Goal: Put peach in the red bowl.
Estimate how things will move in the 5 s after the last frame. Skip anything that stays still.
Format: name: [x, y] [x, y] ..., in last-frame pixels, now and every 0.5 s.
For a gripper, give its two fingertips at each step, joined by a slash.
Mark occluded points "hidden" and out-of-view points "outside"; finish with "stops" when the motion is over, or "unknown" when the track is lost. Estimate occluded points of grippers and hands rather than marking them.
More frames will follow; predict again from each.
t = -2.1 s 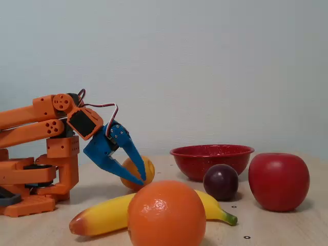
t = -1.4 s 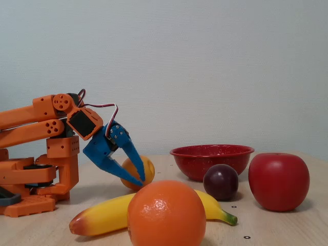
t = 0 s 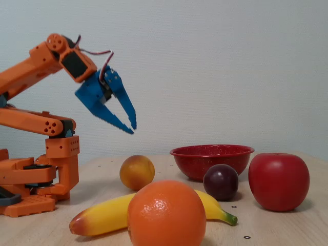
gripper: [134, 137]/[134, 137] [126, 127]/[126, 127] [122, 140]/[133, 137] [112, 144]/[127, 142] [109, 143]/[136, 139] [108, 149]/[130, 149] [113, 159]/[133, 159] [115, 169]/[134, 170] [120, 179]/[139, 177] [127, 182]/[145, 179] [130, 184]/[148, 179]

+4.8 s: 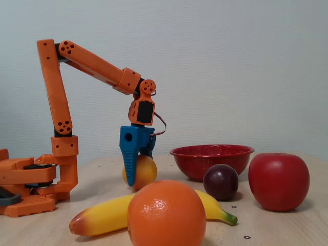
yellow-orange peach: [140, 172] [147, 171] [149, 171] [149, 171] [149, 171] [146, 172] [146, 163] [147, 153] [152, 136] [166, 108] [194, 100]
gripper: [129, 183]/[147, 179] [130, 184]/[148, 179] [136, 185]/[155, 179] [139, 186]/[158, 180] [140, 187]/[157, 180] [140, 187]/[155, 180] [137, 186]/[152, 180] [136, 171]/[156, 167] [141, 144]/[165, 141] [155, 123]/[180, 114] [187, 113]/[208, 100]

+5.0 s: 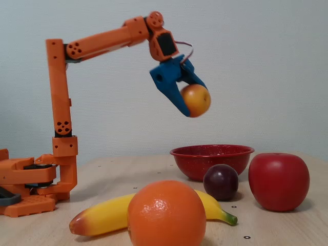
yellow-orange peach: [194, 100] [212, 122] [214, 144] [212, 150] [214, 156] [216, 159] stops
gripper: [187, 113]/[208, 100] [203, 134]/[226, 120] [204, 155]/[226, 144] [203, 161]/[224, 152] [200, 161]/[226, 151] [197, 127]/[216, 116] [183, 108]/[183, 108] [157, 98]/[157, 98] [119, 117]/[119, 117] [141, 174]/[141, 174] [138, 196]/[138, 196]

